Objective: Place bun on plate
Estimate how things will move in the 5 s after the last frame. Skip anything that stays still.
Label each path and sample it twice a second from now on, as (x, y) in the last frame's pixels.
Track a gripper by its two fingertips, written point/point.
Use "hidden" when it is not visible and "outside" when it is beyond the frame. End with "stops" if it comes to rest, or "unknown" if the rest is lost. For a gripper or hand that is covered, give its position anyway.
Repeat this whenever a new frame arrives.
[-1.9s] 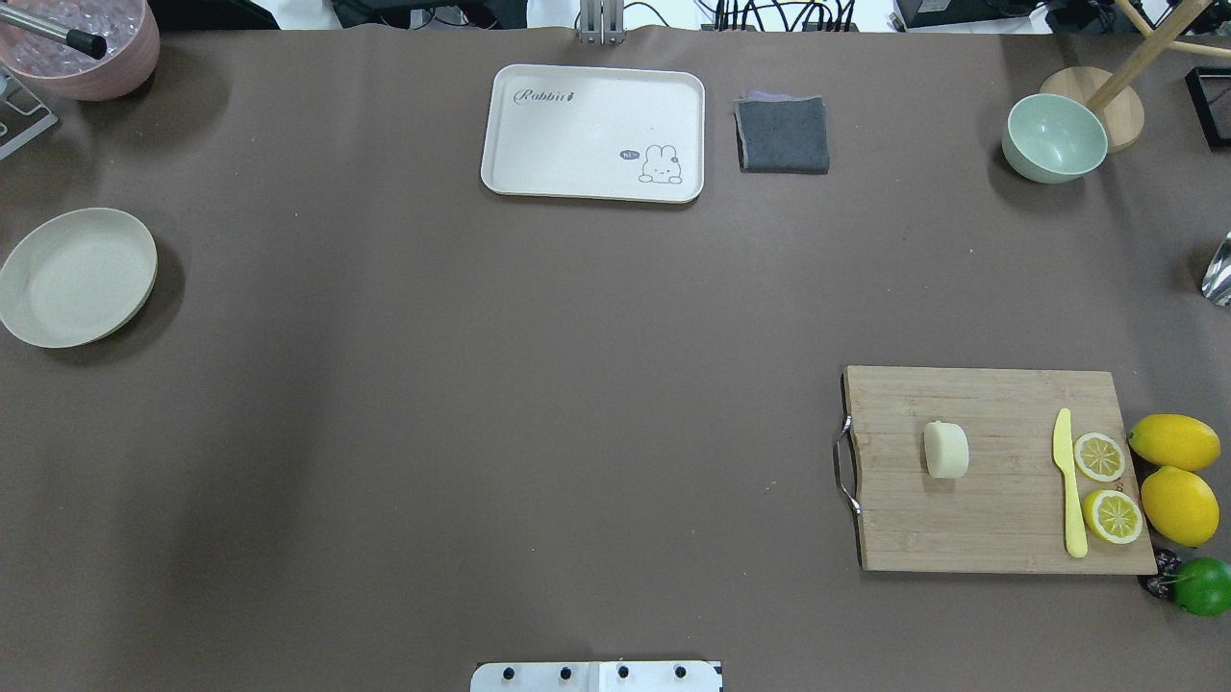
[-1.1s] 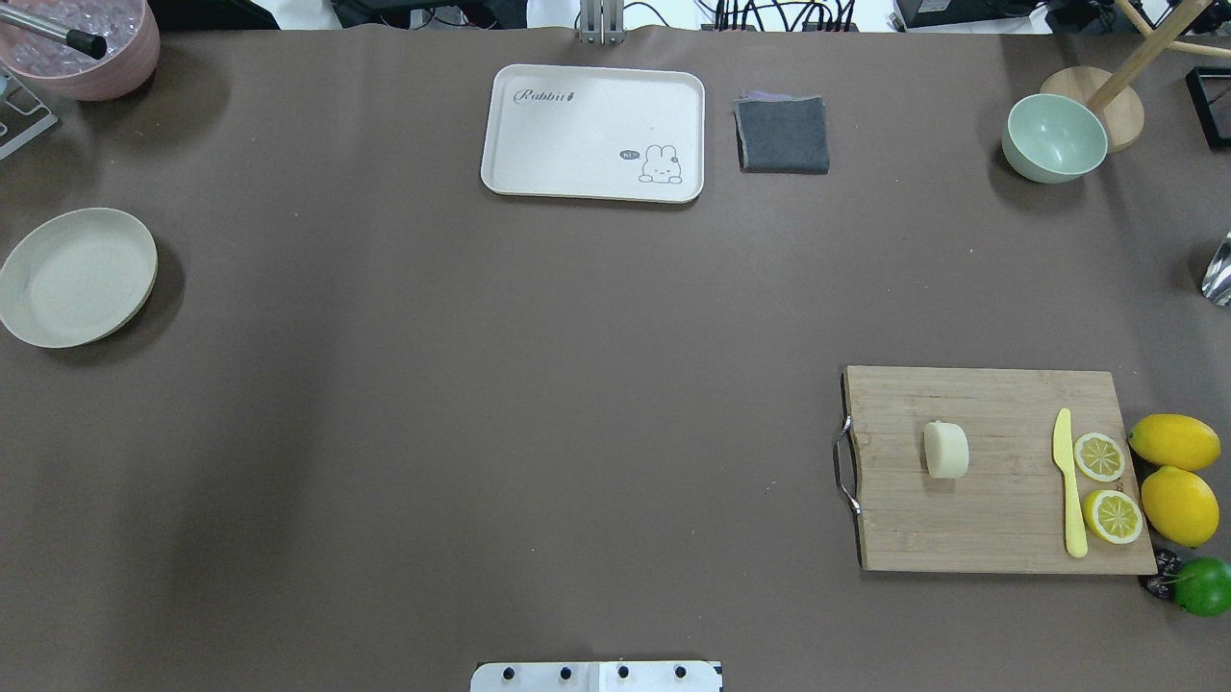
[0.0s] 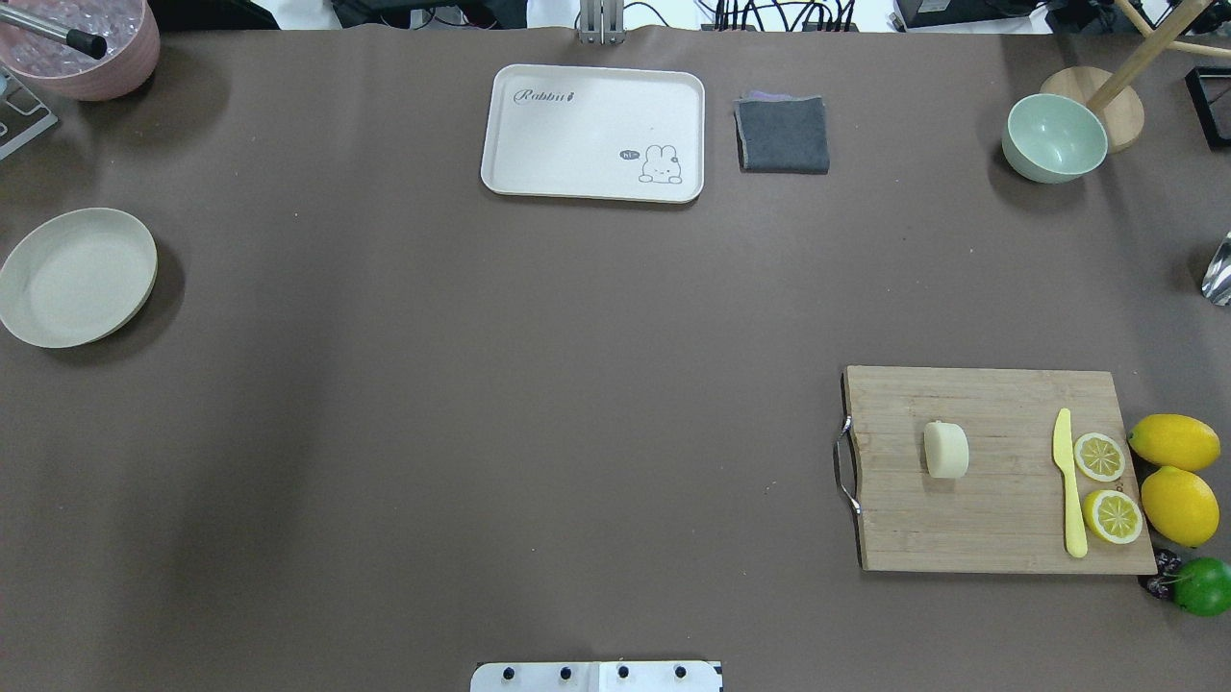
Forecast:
round cream plate: (77, 277) (77, 277) (77, 277) (77, 277) (77, 277) (77, 277) (77, 277) (77, 278) (74, 286) (98, 272) (163, 214)
robot's left gripper: outside outside outside outside outside/(25, 252) outside/(25, 271) outside/(19, 281) outside/(15, 286) (2, 285)/(11, 285) (27, 265)/(31, 266) (81, 210)/(84, 210)

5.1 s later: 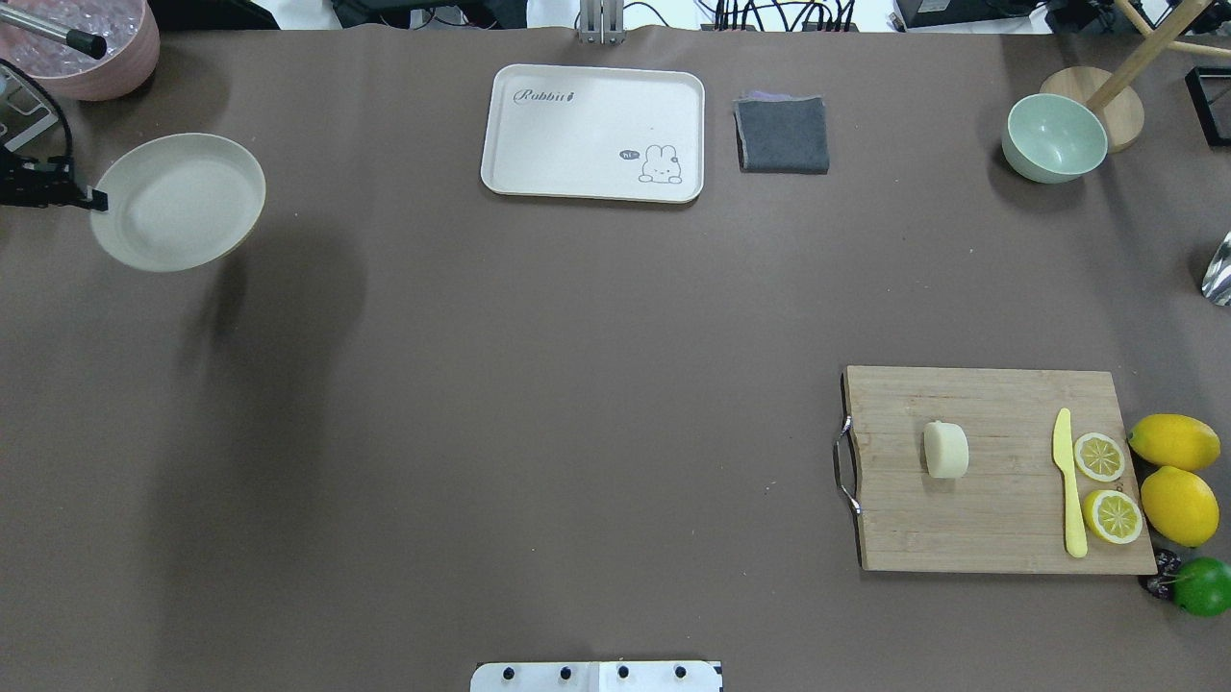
round cream plate: (177, 202) (307, 223) (480, 288) (581, 364) (584, 377) stops
robot's left gripper: (110, 206)/(113, 206) (300, 241)/(303, 240) (424, 301)/(427, 300) (506, 379)/(509, 378) (508, 393)/(513, 391) (482, 385)/(540, 365) (439, 328)/(508, 314) (400, 278)/(472, 277) (383, 257)/(455, 255) (377, 247)/(450, 245) (374, 246)/(447, 244)
robot's right gripper: outside outside outside outside outside (1164, 235)/outside (1053, 277)/(1134, 282) (943, 333)/(1018, 341) (922, 399)/(995, 406) (917, 431)/(988, 439) (918, 434)/(989, 442)

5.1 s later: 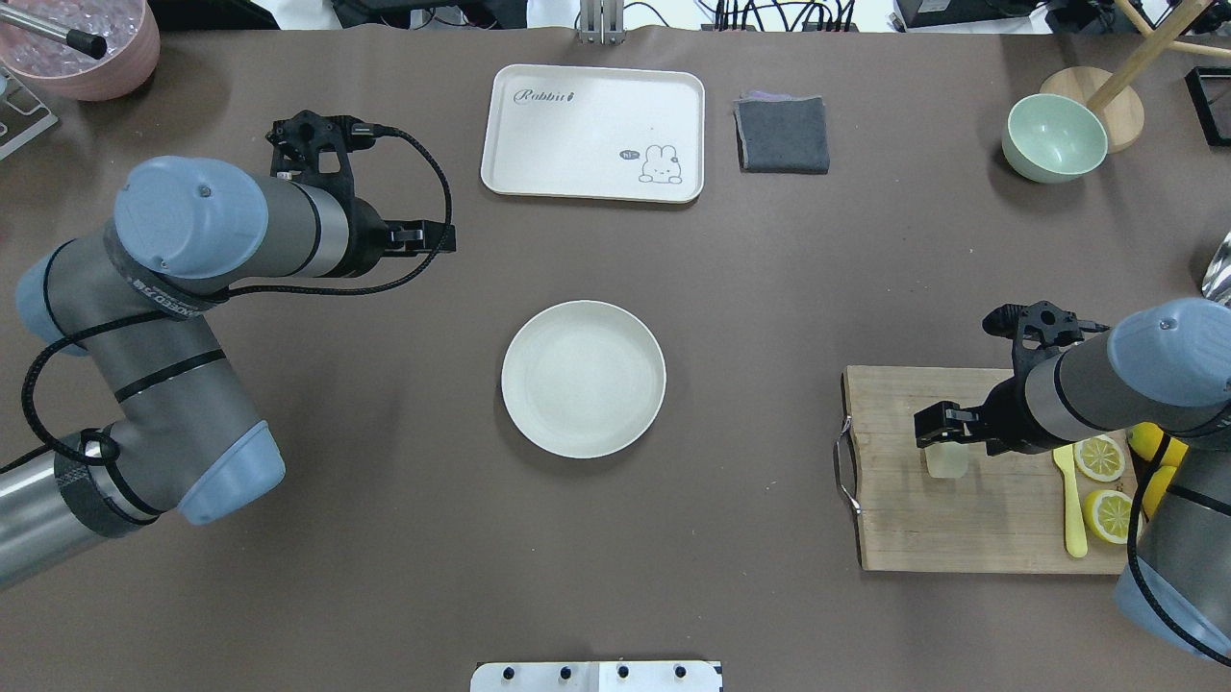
white steamed bun: (946, 450) (948, 448) (942, 427) (856, 375) (714, 347) (620, 355) (595, 385) (576, 399) (557, 401) stops
robot's left gripper: (374, 246)/(447, 244) (373, 247)/(445, 244) (372, 247)/(445, 245) (353, 242)/(426, 240) (260, 211)/(333, 217) (117, 182)/(193, 192) (70, 175)/(147, 183) (60, 170)/(137, 178) (54, 169)/(132, 176) (14, 152)/(90, 157) outside
robot's right gripper: (920, 436)/(990, 444) (938, 445)/(970, 448) (947, 425)/(954, 426) (852, 362)/(860, 363) (712, 339)/(718, 340) (621, 348)/(628, 348) (591, 380)/(597, 380) (579, 391)/(600, 390) (556, 371)/(629, 371) (663, 297)/(741, 304) (912, 246)/(993, 247)

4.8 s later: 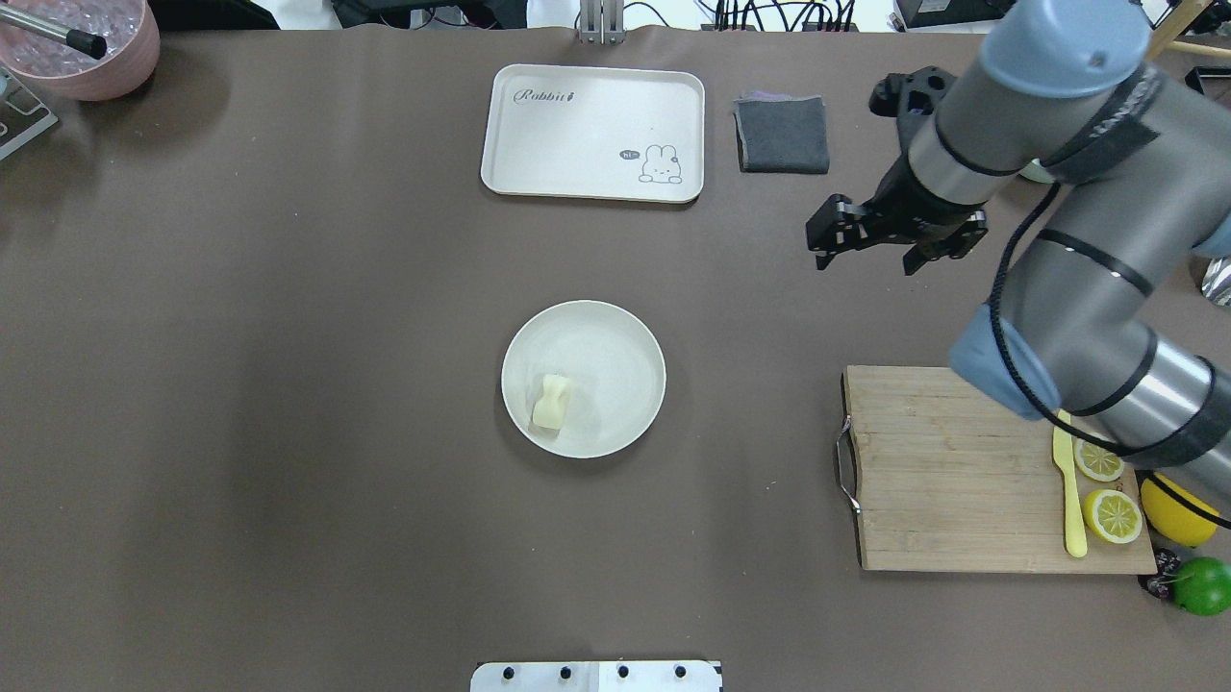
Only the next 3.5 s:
robot's right gripper: (825, 261)/(905, 266) (1089, 226)/(1170, 222) outside outside outside stops

